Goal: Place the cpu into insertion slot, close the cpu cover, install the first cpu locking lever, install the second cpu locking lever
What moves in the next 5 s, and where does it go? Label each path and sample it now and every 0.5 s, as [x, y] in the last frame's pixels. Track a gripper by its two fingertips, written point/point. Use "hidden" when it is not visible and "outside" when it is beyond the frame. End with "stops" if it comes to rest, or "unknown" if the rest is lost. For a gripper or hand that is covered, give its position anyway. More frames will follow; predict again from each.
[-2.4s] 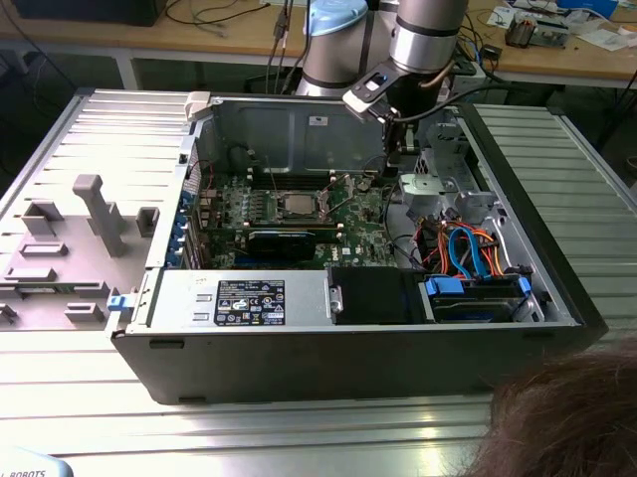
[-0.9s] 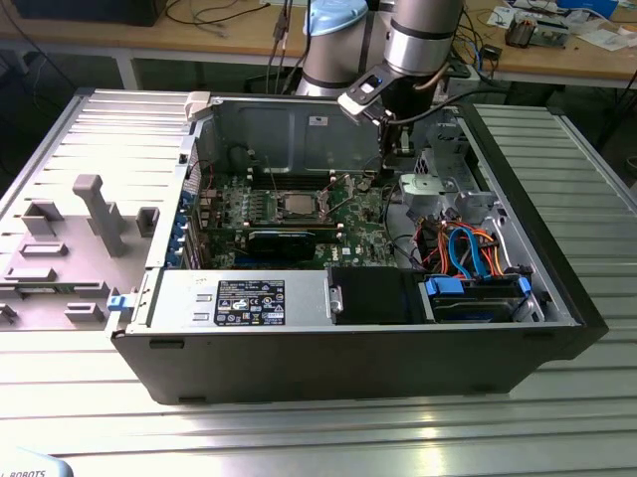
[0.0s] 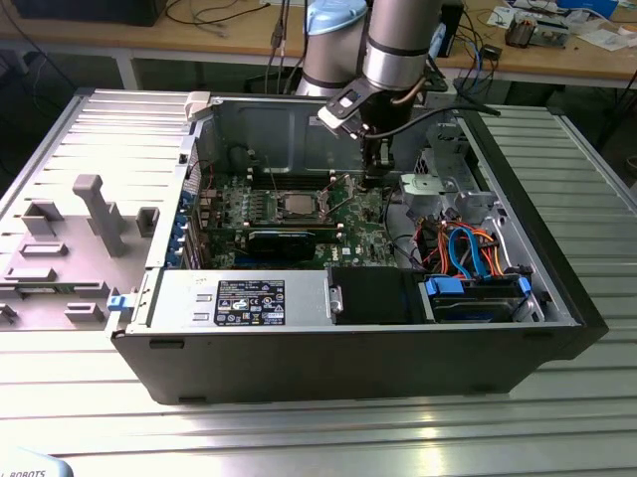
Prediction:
metal CPU socket cover: [337, 195] [335, 193] [333, 192] [331, 191] [330, 190] [327, 189] [323, 189] [308, 197] [301, 202] stops
gripper: [367, 187]/[367, 187] [356, 189]/[356, 189] [350, 189]/[350, 188] [347, 189]/[347, 188] [347, 189]/[347, 188] [341, 189]/[341, 188] [335, 189]/[335, 188] [331, 189]/[331, 189] [327, 189]/[327, 189] stops

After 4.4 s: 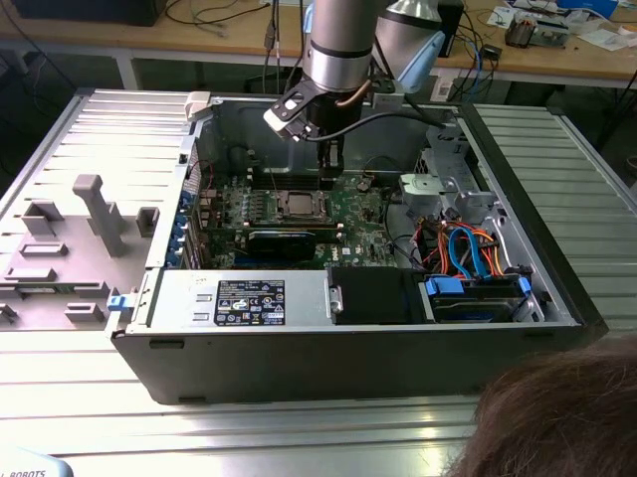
gripper: [325, 189]/[325, 189] [324, 189]/[324, 189] [322, 189]/[322, 189] [319, 189]/[319, 189] [318, 189]/[318, 189] [315, 189]/[315, 189] [312, 189]/[312, 189] [307, 189]/[307, 189] [304, 189]/[304, 189] [302, 190]/[302, 190] [299, 192]/[299, 192]

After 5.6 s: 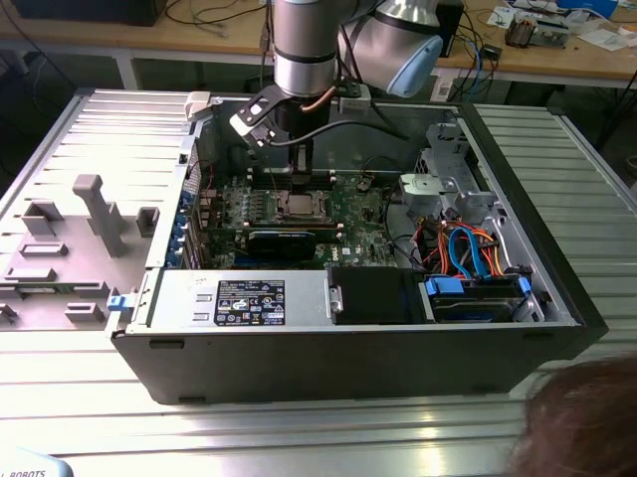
gripper: [298, 193]/[298, 192] [295, 193]/[295, 193] [295, 194]/[295, 194] [294, 195]/[294, 194] [293, 195]/[293, 195] [292, 196]/[292, 195] [291, 196]/[291, 196] [290, 197]/[290, 196] stops

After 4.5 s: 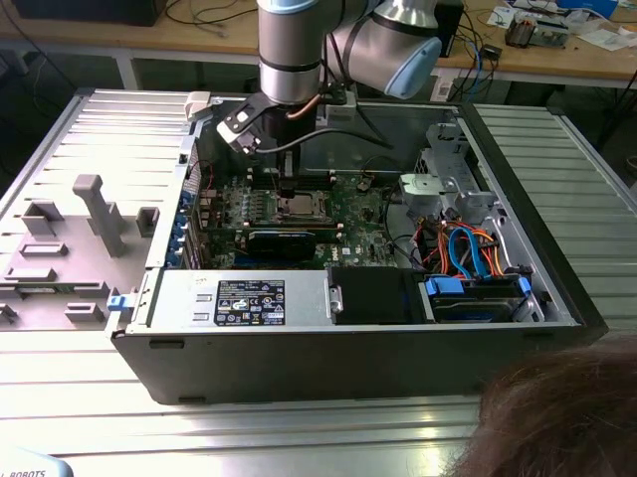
gripper: [287, 197]/[287, 197] [286, 198]/[286, 197] [285, 198]/[285, 198] [283, 198]/[283, 198] [282, 199]/[282, 198] [281, 199]/[281, 199] [278, 199]/[278, 199] [276, 199]/[276, 199] [275, 200]/[275, 199] [269, 200]/[269, 200] [268, 200]/[268, 200]

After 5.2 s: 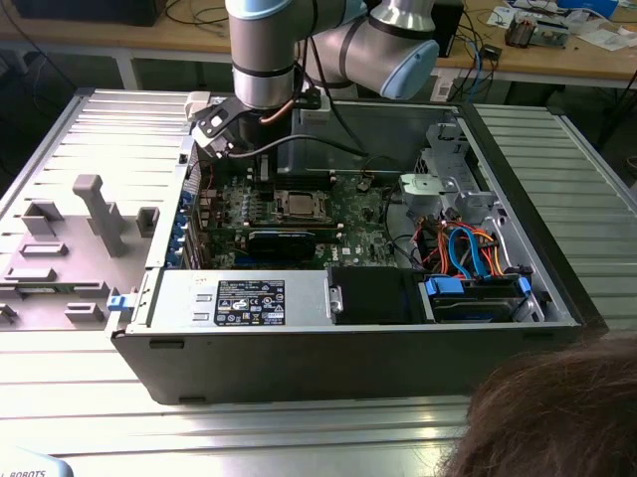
gripper: [267, 200]/[267, 200] [266, 201]/[266, 200] [265, 201]/[265, 201] [264, 201]/[264, 201] [263, 201]/[263, 201] [262, 202]/[262, 201] [265, 202]/[265, 201] [266, 199]/[266, 198] [271, 196]/[271, 196] [286, 197]/[286, 197] [295, 202]/[295, 201]

